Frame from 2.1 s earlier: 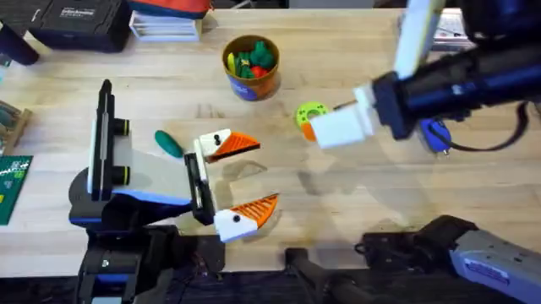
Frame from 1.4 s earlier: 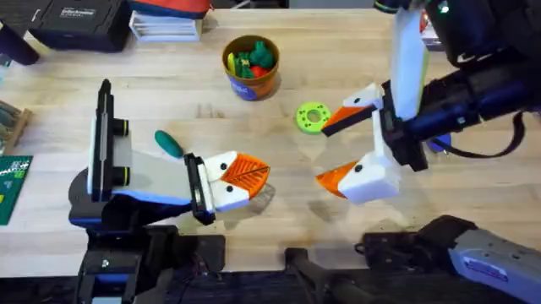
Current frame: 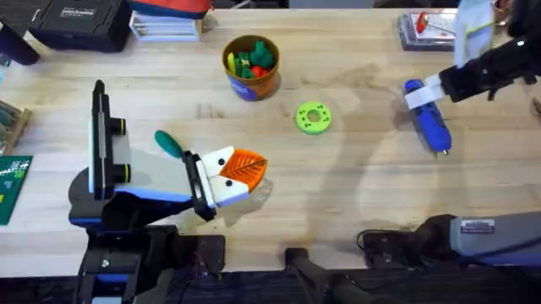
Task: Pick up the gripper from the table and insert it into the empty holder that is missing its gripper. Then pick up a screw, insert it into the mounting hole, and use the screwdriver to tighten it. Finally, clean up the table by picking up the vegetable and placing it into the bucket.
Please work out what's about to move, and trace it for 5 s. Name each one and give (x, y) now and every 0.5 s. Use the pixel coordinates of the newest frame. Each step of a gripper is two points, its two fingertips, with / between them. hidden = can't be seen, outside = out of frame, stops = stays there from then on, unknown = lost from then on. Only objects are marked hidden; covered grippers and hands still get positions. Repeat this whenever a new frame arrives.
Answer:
blue electric screwdriver: (428, 117) (428, 117) (427, 116) (425, 116) (469, 62) (429, 52) (326, 41) (221, 56) (219, 68) (207, 78) (198, 79)
right gripper: (403, 111)/(414, 94) (398, 114)/(411, 98) (400, 111)/(409, 99) (406, 102)/(409, 98) (452, 46)/(456, 41) (431, 12)/(438, 10) (320, 0)/(326, 0) (194, 24)/(215, 8) (197, 67)/(216, 46) (185, 80)/(205, 56) (175, 79)/(195, 54)

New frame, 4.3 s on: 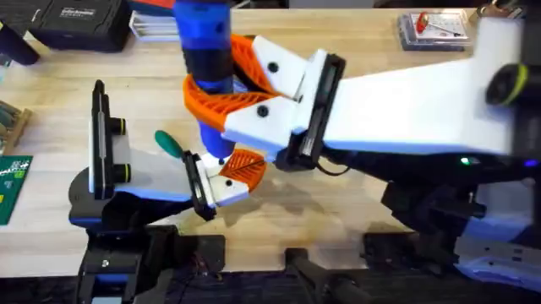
blue electric screwdriver: (211, 74) (201, 84) (193, 72) (184, 59) (259, 51) (336, 48) hidden hidden (358, 80) stops
left gripper: (265, 159)/(266, 161) (265, 159)/(266, 161) (266, 159)/(266, 161) (266, 159)/(266, 161) (266, 159)/(266, 160) (266, 159)/(266, 160) (266, 159)/(266, 160) (263, 152)/(270, 169) (254, 136)/(276, 178) (229, 114)/(262, 147) (198, 100)/(222, 117)
right gripper: (188, 75)/(208, 52) (181, 86)/(200, 62) (167, 69)/(188, 43) (153, 51)/(176, 24) (236, 47)/(253, 29) (331, 65)/(337, 52) (337, 92)/(345, 61) (336, 90)/(351, 48) (325, 85)/(342, 58) (303, 104)/(323, 88) (293, 110)/(315, 102)

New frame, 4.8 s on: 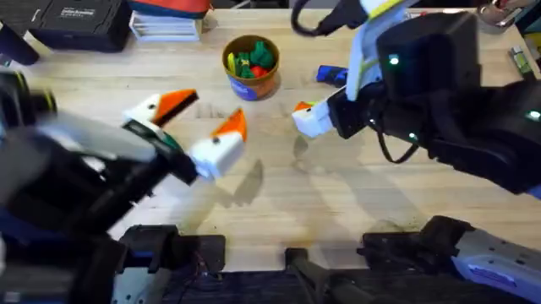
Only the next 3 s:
green toy cucumber: (168, 144) (168, 144) (168, 144) (167, 141) (171, 125) (208, 95) (244, 66)
left gripper: (197, 93)/(241, 107) (199, 111)/(193, 133) (200, 126)/(155, 154) (193, 132)/(158, 156) (183, 123)/(166, 134) (228, 84)/(199, 105) (272, 46)/(231, 76)

